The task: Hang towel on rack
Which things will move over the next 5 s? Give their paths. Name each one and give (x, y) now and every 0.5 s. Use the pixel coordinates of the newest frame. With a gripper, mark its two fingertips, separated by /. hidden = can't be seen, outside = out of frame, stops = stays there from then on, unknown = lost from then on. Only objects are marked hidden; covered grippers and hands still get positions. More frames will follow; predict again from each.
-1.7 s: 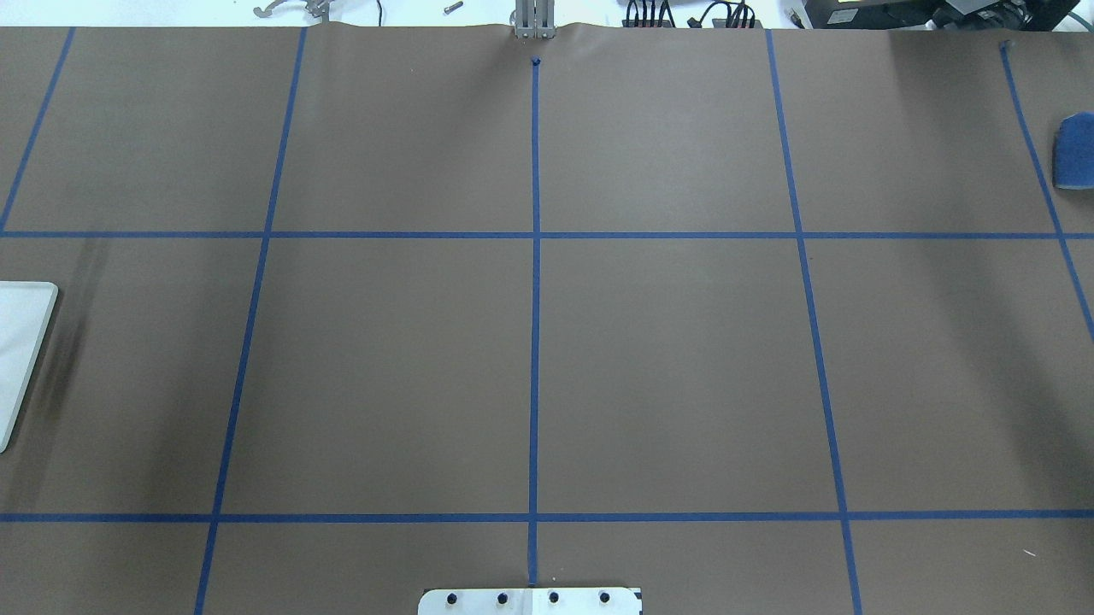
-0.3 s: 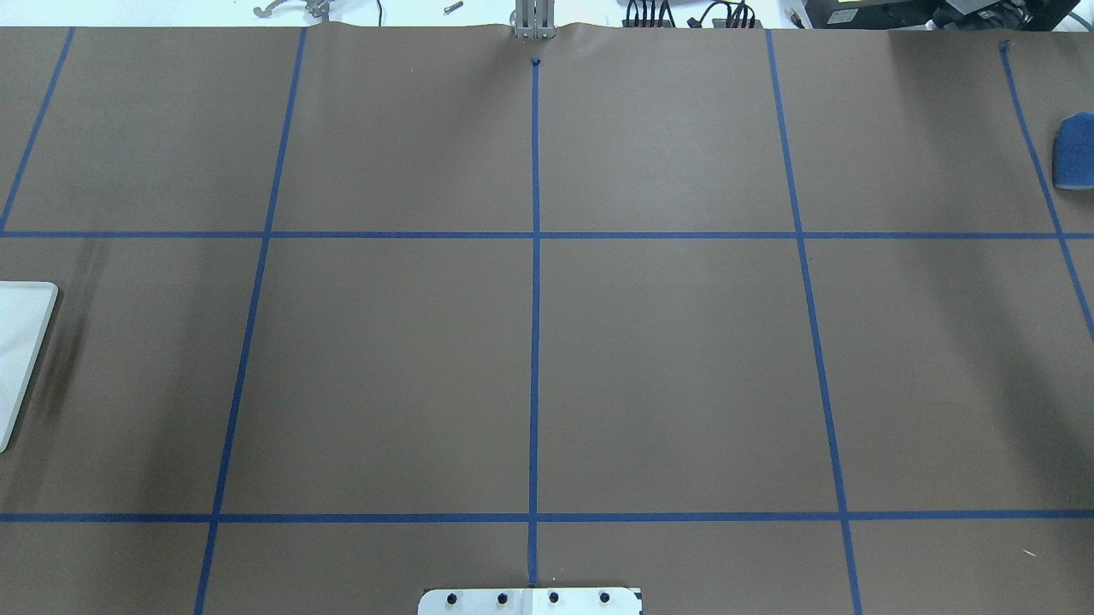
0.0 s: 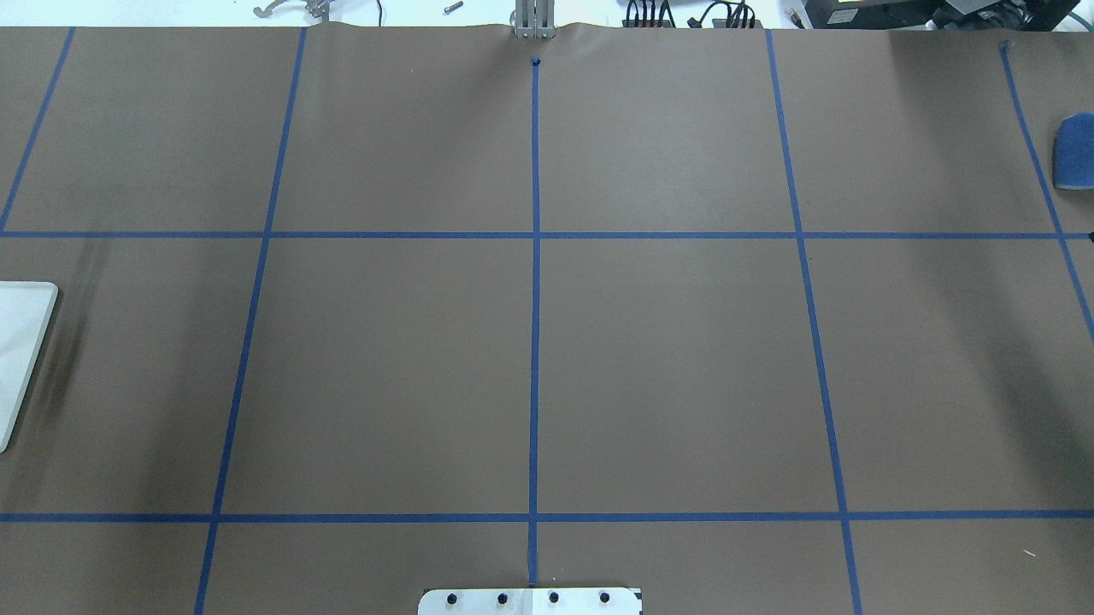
blue towel: (1079, 152) (1079, 152) (1079, 152) (1079, 152) (1079, 152) (1079, 152) (1078, 152) (1077, 152) (1077, 144) (1066, 107) (1029, 79)
robot's right gripper: outside (1075, 214)/outside outside outside outside outside outside outside outside outside (1091, 54)/(1092, 54)

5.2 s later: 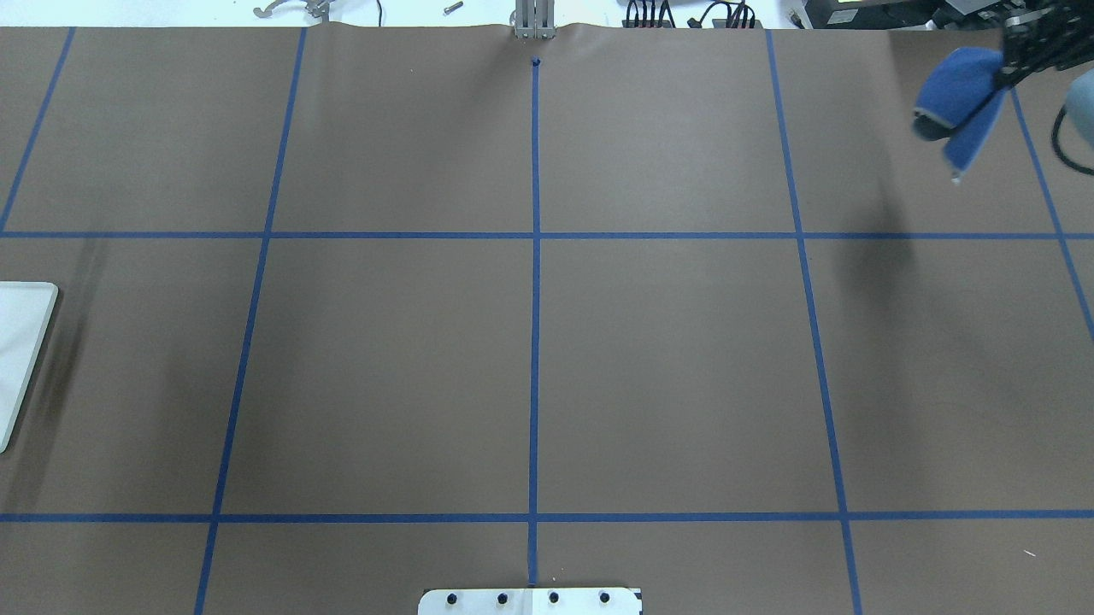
blue towel: (959, 104) (789, 174) (683, 196) (616, 180) (558, 172) (503, 172) (461, 183) (448, 184) (441, 187) (442, 193) (408, 180)
robot's left gripper: outside (66, 147)/(117, 124) (166, 156)/(215, 105) (250, 194)/(291, 122) (302, 223)/(334, 138) (324, 223)/(348, 131) (357, 235)/(375, 142) (385, 252)/(404, 164) (404, 228)/(411, 193) (406, 207)/(407, 205) (399, 195)/(399, 193)
robot's right gripper: (1003, 82)/(1006, 82) (809, 149)/(812, 151) (698, 158)/(700, 160) (635, 135)/(637, 138) (577, 109)/(579, 112) (518, 116)/(520, 120) (472, 125)/(474, 129) (454, 119)/(456, 122) (450, 125)/(452, 129) (450, 141)/(452, 145) (456, 131)/(476, 171)

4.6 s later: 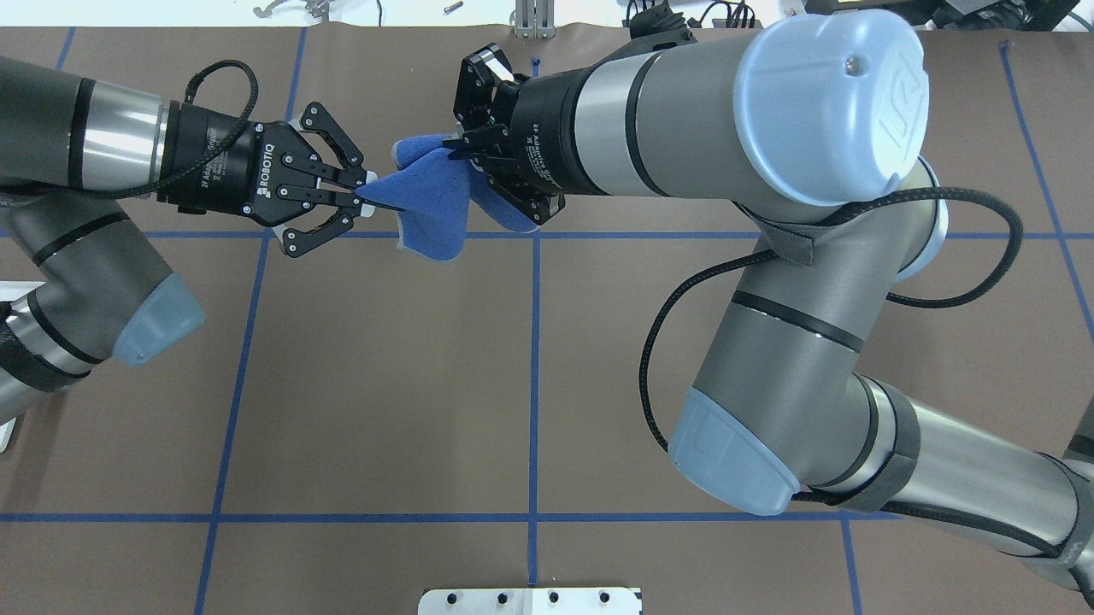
blue towel: (443, 195) (395, 175) (348, 154) (243, 135) (153, 121) (85, 177) (52, 259) (26, 328) (8, 346) (6, 339) (4, 325)
robot's left gripper: (405, 206)/(406, 204) (390, 186)/(390, 183) (299, 107)/(300, 105) (211, 81)/(211, 80) (88, 53)/(89, 53) (28, 87)/(29, 87) outside outside outside outside outside
robot's right gripper: (454, 143)/(456, 148) (458, 117)/(490, 182) (487, 95)/(531, 191) (504, 104)/(554, 190) (515, 112)/(566, 193) (557, 120)/(609, 193) (577, 120)/(628, 191) (689, 138)/(745, 196) (769, 138)/(839, 183) (784, 133)/(855, 177) (783, 131)/(854, 175)

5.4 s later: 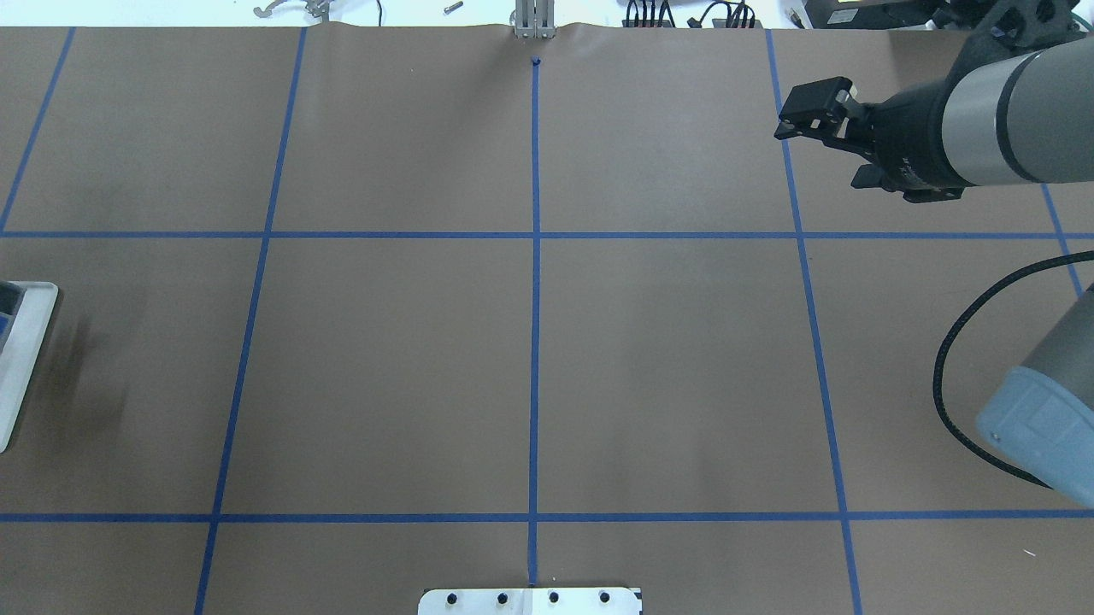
robot's right gripper: (783, 131)/(854, 175) (787, 130)/(858, 174) (839, 139)/(921, 166) (958, 176)/(1048, 177) (1089, 192)/outside outside outside outside outside outside outside

